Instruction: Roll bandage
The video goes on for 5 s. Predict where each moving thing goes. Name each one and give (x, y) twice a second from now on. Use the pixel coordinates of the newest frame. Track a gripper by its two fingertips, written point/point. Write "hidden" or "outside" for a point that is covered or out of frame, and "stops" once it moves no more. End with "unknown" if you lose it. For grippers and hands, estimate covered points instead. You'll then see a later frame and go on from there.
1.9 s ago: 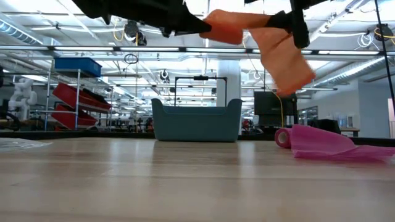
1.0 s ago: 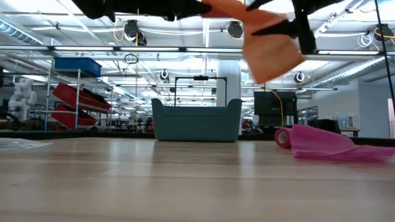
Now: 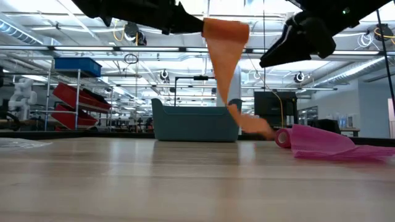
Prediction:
orange bandage roll: (231, 68) (223, 67) (221, 67) (219, 69) (223, 71) (245, 69) (246, 71) (249, 69) (245, 65) (236, 65) (229, 56)
robot's left gripper: (211, 24)/(211, 24) (210, 8)/(210, 8) (211, 1)/(211, 0) (210, 2)/(210, 2) (208, 6)/(208, 6) (204, 13)/(204, 12) (205, 10)/(205, 10) (205, 11)/(206, 11) (207, 5)/(207, 5) outside outside
robot's right gripper: (261, 65)/(262, 61) (256, 58)/(257, 65) (237, 44)/(236, 53) (223, 42)/(222, 43) (227, 40)/(227, 40) (243, 24)/(243, 24) (245, 34)/(245, 34) (240, 23)/(240, 23) (242, 22)/(242, 22) (234, 42)/(234, 42) (231, 39)/(231, 39)

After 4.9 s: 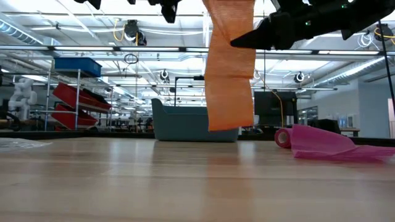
orange bandage roll: (230, 59) (228, 43) (226, 51) (222, 60) (213, 73) (207, 74) (215, 66) (222, 57) (229, 44) (235, 26) (242, 31)
robot's left gripper: outside outside outside outside outside outside outside outside outside (198, 2)/(197, 1) (204, 27)/(204, 26)
robot's right gripper: (232, 43)/(232, 43) (231, 21)/(231, 21) (238, 60)/(237, 60) (254, 30)/(250, 39) (246, 25)/(241, 36) (219, 27)/(215, 47) (196, 64)/(196, 65) (211, 57)/(211, 57) (215, 49)/(215, 49) (225, 5)/(225, 5) outside

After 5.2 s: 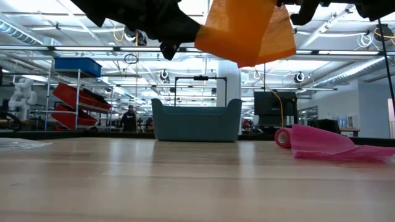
orange bandage roll: (246, 31) (242, 37) (236, 23) (230, 11) (226, 13) (222, 15) (224, 10) (228, 12) (218, 30) (209, 44) (211, 42)
robot's left gripper: (206, 36)/(206, 35) (207, 38)/(207, 38) (204, 14)/(204, 14) (208, 2)/(208, 2) outside outside outside outside outside outside outside
robot's right gripper: outside (230, 6)/(229, 1) (229, 18)/outside (229, 18)/(229, 1) (229, 36)/(230, 28) (231, 64)/(230, 49) (232, 43)/(231, 20) (242, 67)/(240, 48) (247, 94)/(248, 87) (252, 49)/(250, 57) (214, 46)/(212, 55)

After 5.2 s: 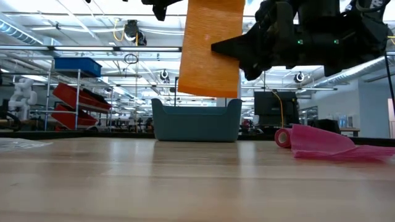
orange bandage roll: (211, 42) (216, 44) (218, 28) (221, 18) (227, 18) (233, 17) (233, 21) (229, 15) (220, 9) (220, 26) (222, 22)
robot's left gripper: outside outside outside outside outside (210, 17)/(210, 17) (212, 21)/(212, 20) (211, 16)/(211, 15) outside (198, 6)/(198, 5) (200, 0)/outside
robot's right gripper: (212, 48)/(212, 51) (213, 70)/(213, 70) (216, 54)/(216, 54) (224, 28)/(224, 28) outside outside outside (240, 5)/outside (246, 18)/outside (250, 3)/(252, 12) (262, 18)/(259, 35)

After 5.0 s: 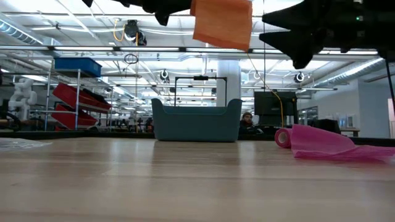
orange bandage roll: (222, 22) (224, 12) (223, 5) (222, 5) (225, 12) (230, 8) (230, 11) (230, 14) (229, 0) (225, 1) (223, 3)
robot's left gripper: (200, 0)/outside outside outside (204, 6)/(204, 6) (203, 21)/(203, 21) outside outside outside outside outside outside
robot's right gripper: (262, 18)/(259, 35) (228, 18)/(228, 24) (227, 22)/(227, 22) outside outside (229, 21)/(229, 21) (229, 33)/(229, 33) (234, 35)/(234, 35) (235, 57)/(235, 55) (271, 9)/(271, 3) outside

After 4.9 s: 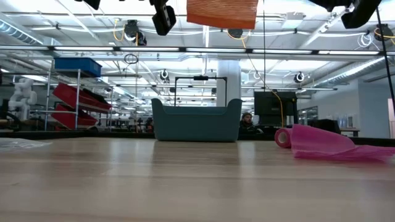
orange bandage roll: (222, 4) (225, 0) (225, 0) (229, 1) (235, 1) (229, 21) (223, 40) (217, 60) (209, 96) (203, 119) (201, 122)
robot's left gripper: outside outside outside outside outside outside outside (160, 14)/(159, 9) (178, 58)/(177, 55) (188, 109)/(188, 108) (185, 117)/(184, 116)
robot's right gripper: outside outside outside outside outside outside outside (233, 59)/(233, 59) (222, 106)/(222, 106) (221, 120)/(221, 120) (226, 106)/(228, 119)

